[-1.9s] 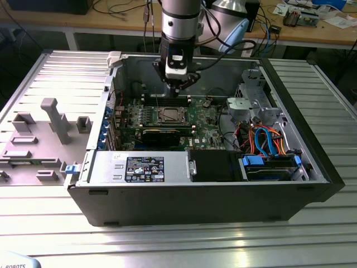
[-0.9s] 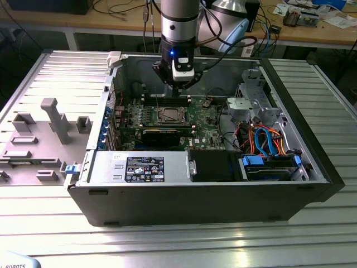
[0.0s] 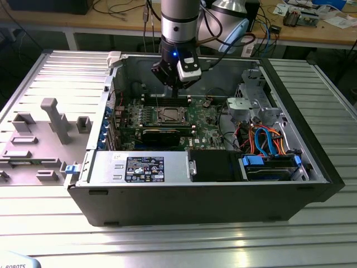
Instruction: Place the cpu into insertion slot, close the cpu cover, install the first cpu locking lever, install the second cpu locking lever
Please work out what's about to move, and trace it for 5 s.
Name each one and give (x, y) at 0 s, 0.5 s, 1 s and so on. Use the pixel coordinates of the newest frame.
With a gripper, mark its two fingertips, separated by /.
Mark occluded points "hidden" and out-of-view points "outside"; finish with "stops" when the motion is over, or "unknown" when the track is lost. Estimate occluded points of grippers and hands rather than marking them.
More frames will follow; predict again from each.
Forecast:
gripper: (175, 97)/(175, 97) (175, 97)/(175, 97) (175, 97)/(174, 97) (174, 97)/(174, 97) (174, 97)/(174, 97) (174, 97)/(174, 97) (174, 97)/(174, 97) (174, 97)/(174, 97) (172, 97)/(172, 97) (166, 97)/(166, 97) (164, 97)/(163, 97)

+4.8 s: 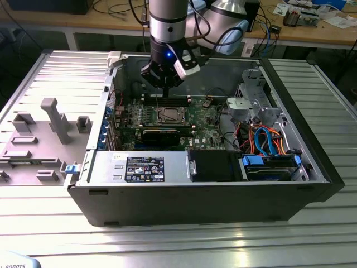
metal CPU locking lever: (156, 97) (156, 97) (156, 97) (156, 97) (156, 97) (157, 97) (159, 97) (162, 98) (166, 100) stops
gripper: (165, 97)/(165, 97) (160, 97)/(160, 97) (154, 97)/(153, 97) (151, 96)/(151, 96) (151, 94)/(151, 94) (152, 93)/(152, 93) (156, 94)/(155, 94) stops

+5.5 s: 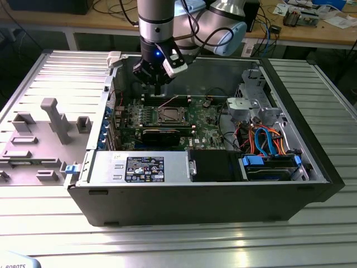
gripper: (158, 94)/(158, 94) (162, 96)/(161, 96) (163, 97)/(163, 97) (165, 98)/(165, 98) (166, 99)/(166, 99) (166, 98)/(166, 98) (167, 98)/(167, 98) (169, 98)/(169, 98) stops

